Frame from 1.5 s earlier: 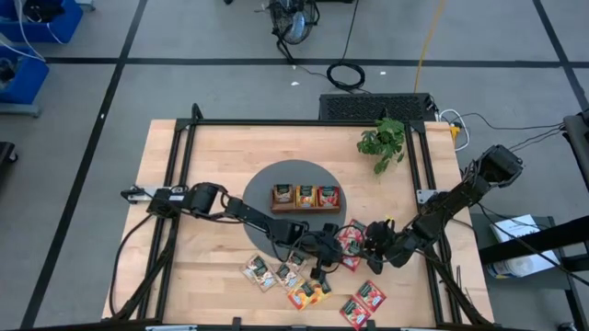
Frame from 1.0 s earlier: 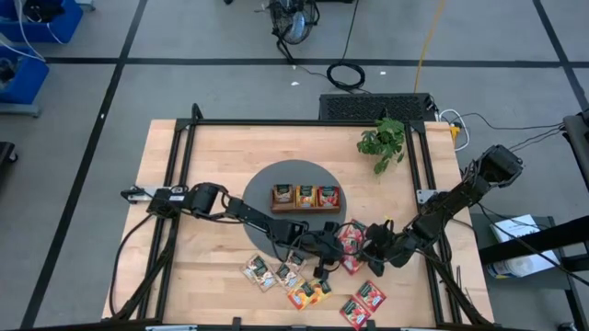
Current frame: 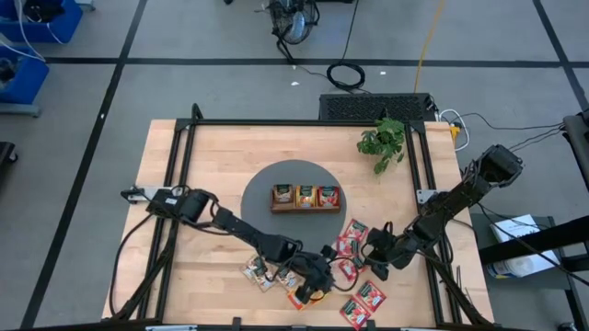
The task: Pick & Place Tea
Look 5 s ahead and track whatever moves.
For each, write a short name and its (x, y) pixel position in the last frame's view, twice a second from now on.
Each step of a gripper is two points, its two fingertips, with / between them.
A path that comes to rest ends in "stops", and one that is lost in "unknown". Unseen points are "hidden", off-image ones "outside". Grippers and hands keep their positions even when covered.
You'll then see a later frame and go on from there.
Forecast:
red tea packet: (352, 267) (352, 268) (353, 270) (353, 271) (353, 272) (353, 273) (352, 257) (351, 246) (340, 215) (327, 193) (327, 194)
robot's left gripper: (337, 281)/(334, 285) (342, 273)/(340, 278) (343, 270)/(341, 274) (346, 269)/(344, 273) (346, 269)/(344, 274) (326, 281)/(323, 286) (312, 281)/(309, 285) (308, 252)/(307, 257) (288, 242)/(288, 247) (279, 242)/(279, 247) (279, 242)/(279, 247)
robot's right gripper: (363, 265)/(363, 264) (362, 266)/(363, 263) (359, 270)/(360, 266) (359, 272)/(359, 269) (358, 274)/(358, 274) (358, 273)/(358, 273) (357, 260)/(357, 260) (352, 247)/(352, 247) (347, 199)/(347, 199) (333, 183)/(333, 183) (330, 192)/(330, 192)

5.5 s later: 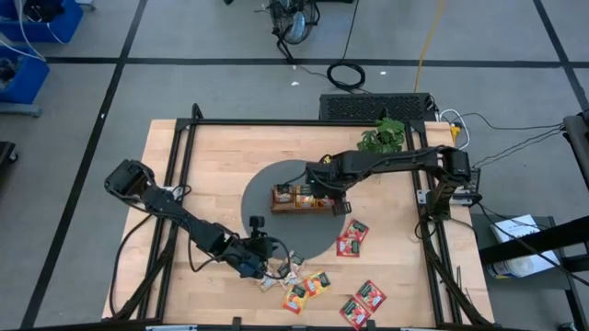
white tea packet: (292, 264) (292, 264) (292, 264) (292, 264) (292, 264) (292, 264) (292, 264) hidden (277, 254) stops
white tea packet: (288, 277) (288, 277) (288, 277) (288, 277) (288, 277) (288, 277) (288, 277) hidden hidden hidden (271, 275)
robot's left gripper: (279, 242)/(279, 247) (279, 242)/(279, 247) (279, 244)/(278, 249) (279, 244)/(278, 249) (277, 274)/(275, 280) (295, 292)/(295, 293) (301, 280)/(301, 281) (288, 262)/(289, 263) (282, 259)/(282, 261) (283, 296)/(282, 298) (292, 306)/(292, 308)
robot's right gripper: (331, 192)/(331, 192) (327, 197)/(326, 196) (327, 198)/(324, 189) (328, 198)/(326, 189) (326, 251)/(326, 250) (334, 280)/(334, 280) (335, 287)/(335, 287) (326, 278)/(326, 278) stops

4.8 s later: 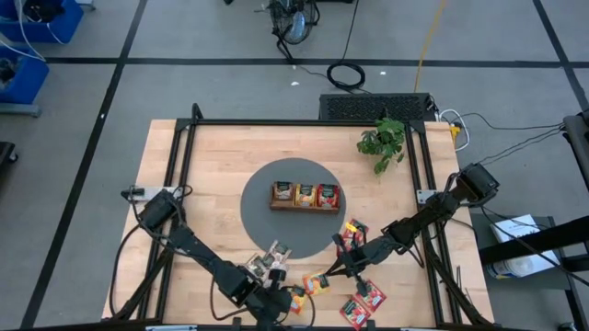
yellow tea packet: (316, 284) (316, 275) (318, 259) (320, 257) (321, 254) (321, 252) (323, 252) (323, 254) (325, 255) (322, 241) (316, 223)
yellow tea packet: (295, 299) (306, 293) (313, 278) (317, 274) (321, 271) (322, 268) (324, 265) (324, 264) (325, 266) (327, 260) (328, 254)
robot's left gripper: (289, 307)/(289, 309) (297, 298)/(297, 300) (302, 281)/(302, 283) (306, 280)/(306, 282) (313, 272)/(313, 274) (312, 274)/(312, 275) (318, 268)/(318, 270) (319, 268)/(319, 270) (309, 281)/(309, 283) (295, 277)/(295, 279) (287, 276)/(287, 278)
robot's right gripper: (325, 276)/(325, 276) (324, 273)/(324, 273) (325, 270)/(325, 268) (329, 267)/(329, 261) (331, 267)/(331, 261) (329, 264)/(330, 258) (331, 268)/(332, 262) (330, 262)/(330, 262) (330, 265)/(330, 265) (322, 260)/(322, 260) (309, 203)/(309, 203)

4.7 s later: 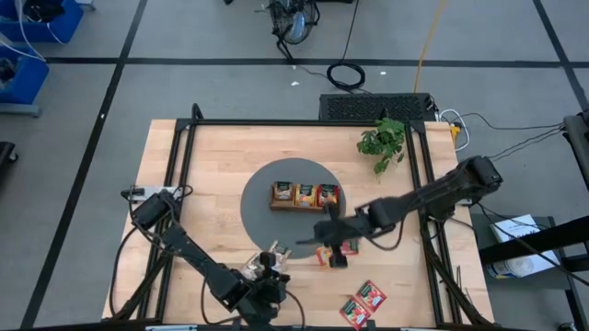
yellow tea packet: (319, 232) (313, 217) (307, 203) (306, 197) stops
robot's right gripper: (314, 240)/(314, 240) (309, 192)/(309, 192) (312, 193)/(312, 193) (311, 193)/(311, 193) (310, 195)/(310, 195) (307, 196)/(307, 193) (306, 196)/(306, 189) (302, 194)/(302, 187) (302, 200)/(301, 194) stops

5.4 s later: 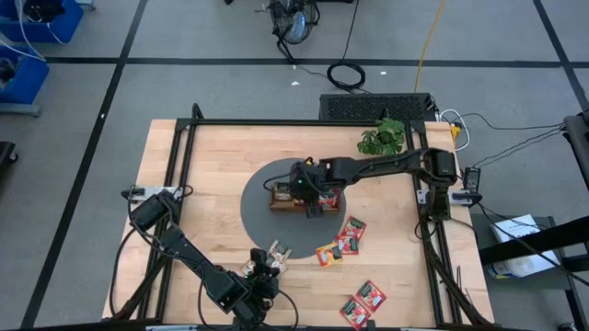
robot's left gripper: (281, 269)/(281, 271) (280, 269)/(280, 271) (274, 268)/(274, 270) (264, 282)/(264, 283) (266, 264)/(266, 266) (240, 249)/(241, 251) (240, 255)/(241, 256) (259, 260)/(260, 261) (257, 251)/(260, 259) (263, 258)/(266, 267) (267, 255)/(271, 264)
robot's right gripper: (297, 196)/(297, 194) (297, 196)/(297, 188) (295, 193)/(295, 187) (312, 251)/(312, 250) (308, 275)/(308, 274) (293, 272)/(293, 272) (295, 276)/(295, 276) (282, 275)/(282, 275) (280, 276)/(280, 276) (280, 276)/(280, 276) (278, 272)/(278, 272)

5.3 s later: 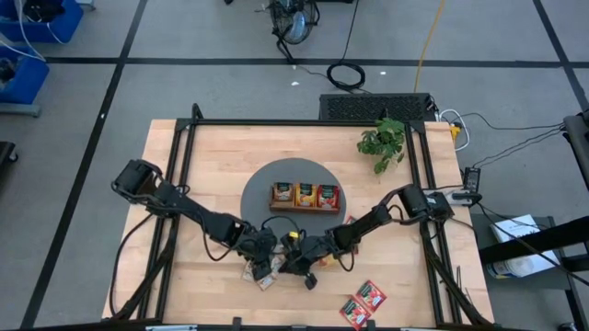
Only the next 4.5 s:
robot's left gripper: (267, 257)/(270, 267) (273, 264)/(274, 265) (268, 266)/(268, 266) (263, 266)/(263, 266) (265, 271)/(265, 271) (269, 267)/(269, 267) (278, 260)/(278, 261) (284, 258)/(284, 258) (282, 257)/(282, 260) (254, 259)/(256, 272)
robot's right gripper: (278, 268)/(278, 268) (278, 267)/(278, 267) (279, 273)/(278, 272) (278, 277)/(275, 263) (285, 271)/(279, 258) (284, 263)/(280, 251) (283, 260)/(280, 250) (283, 256)/(281, 251) (282, 253)/(282, 253) (283, 246)/(283, 246)

